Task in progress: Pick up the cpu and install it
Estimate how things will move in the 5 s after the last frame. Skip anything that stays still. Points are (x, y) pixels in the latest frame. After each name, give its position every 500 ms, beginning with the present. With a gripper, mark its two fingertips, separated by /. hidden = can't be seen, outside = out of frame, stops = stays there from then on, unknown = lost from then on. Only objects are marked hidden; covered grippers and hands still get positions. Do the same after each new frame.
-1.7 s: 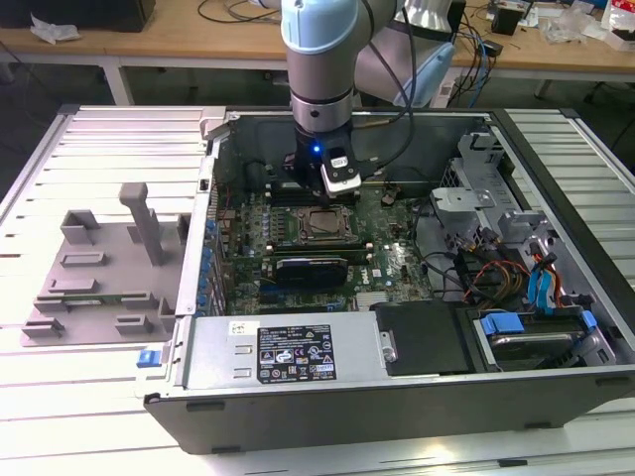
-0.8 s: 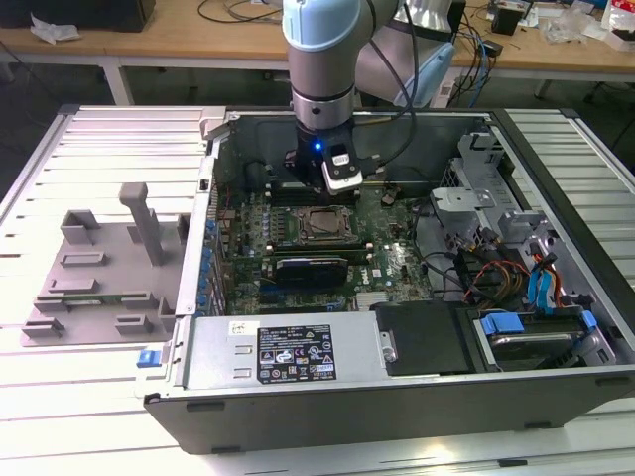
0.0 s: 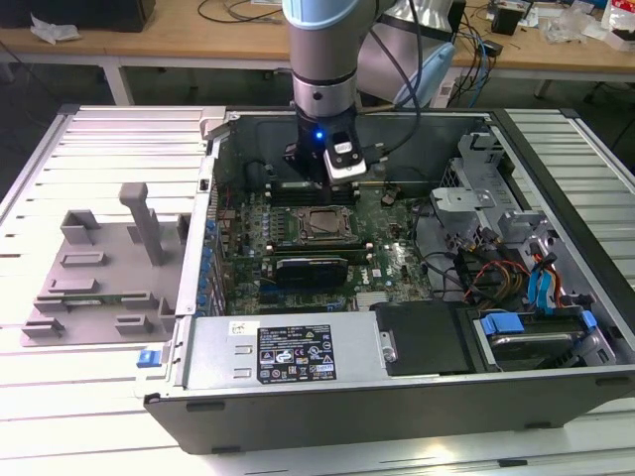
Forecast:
gripper: (329, 198)/(329, 198) (330, 210)/(330, 210) (331, 216)/(331, 216) (331, 217)/(331, 217) (331, 222)/(331, 222) (328, 221)/(328, 221) (326, 220)/(326, 220) (327, 216)/(327, 216) stops

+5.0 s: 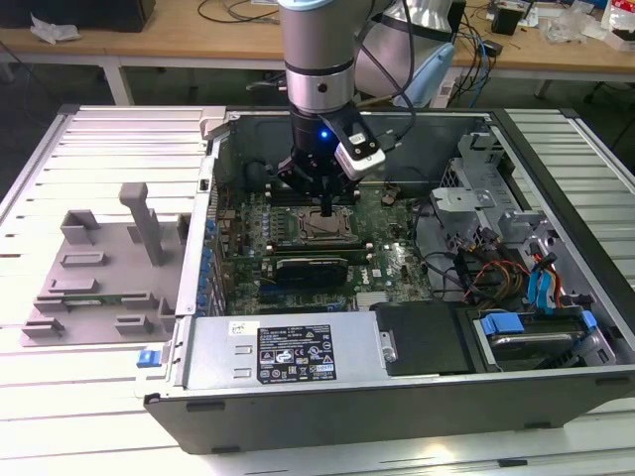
metal CPU socket lever: (344, 224) (344, 224) (344, 224) (344, 224) (344, 224) (343, 225) (342, 225) (338, 227) (335, 230) (332, 233) (330, 235)
gripper: (327, 214)/(327, 214) (327, 214)/(327, 214) (327, 213)/(327, 213) (327, 212)/(327, 212) (328, 215)/(327, 215) (330, 228)/(329, 228) (327, 231)/(327, 231) (322, 231)/(321, 232) (318, 235)/(318, 235) (313, 239)/(313, 239) (311, 239)/(311, 239)

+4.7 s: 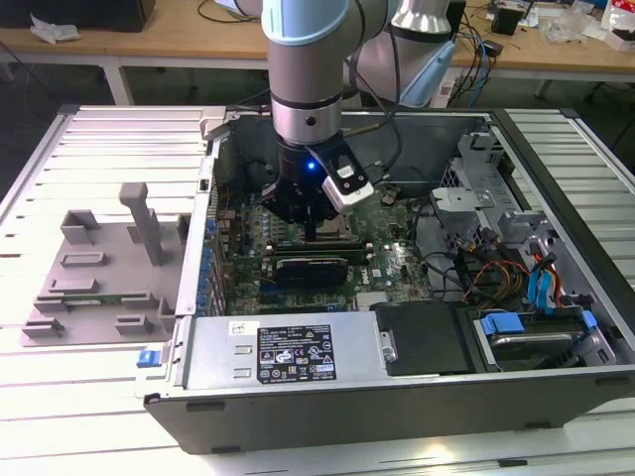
gripper: (312, 239)/(311, 239) (311, 239)/(311, 239) (311, 238)/(311, 238) (310, 238)/(309, 238) (306, 239)/(306, 239) (303, 238)/(303, 239) (300, 240)/(300, 240) (298, 241)/(298, 241) (298, 235)/(298, 235) (298, 224)/(298, 225) (309, 225)/(308, 225)

